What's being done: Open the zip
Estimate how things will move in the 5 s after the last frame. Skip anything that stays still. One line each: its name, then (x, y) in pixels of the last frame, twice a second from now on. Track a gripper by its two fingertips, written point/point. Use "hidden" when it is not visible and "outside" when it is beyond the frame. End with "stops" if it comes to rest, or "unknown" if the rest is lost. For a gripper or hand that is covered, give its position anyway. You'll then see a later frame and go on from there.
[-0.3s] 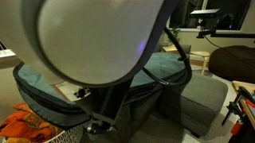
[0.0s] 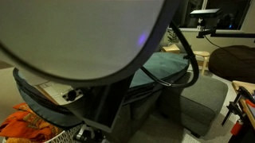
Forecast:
black robot gripper: (87, 141)/(101, 141) (98, 132)/(111, 127) (109, 120)/(122, 112) (116, 113)/(128, 102) (118, 112)/(130, 103) (117, 113)/(130, 104) (115, 114)/(128, 104) (113, 115)/(126, 104) (113, 114)/(126, 104) (110, 114)/(122, 106) (112, 114)/(119, 108)

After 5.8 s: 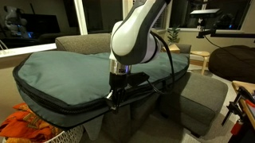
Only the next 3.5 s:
black robot gripper: (115, 112)/(117, 111) (108, 115)/(110, 114) (102, 117)/(104, 116) (99, 120)/(101, 119) (94, 127)/(97, 125) (83, 141)/(92, 133) (88, 134)/(101, 124) (92, 129)/(107, 118)

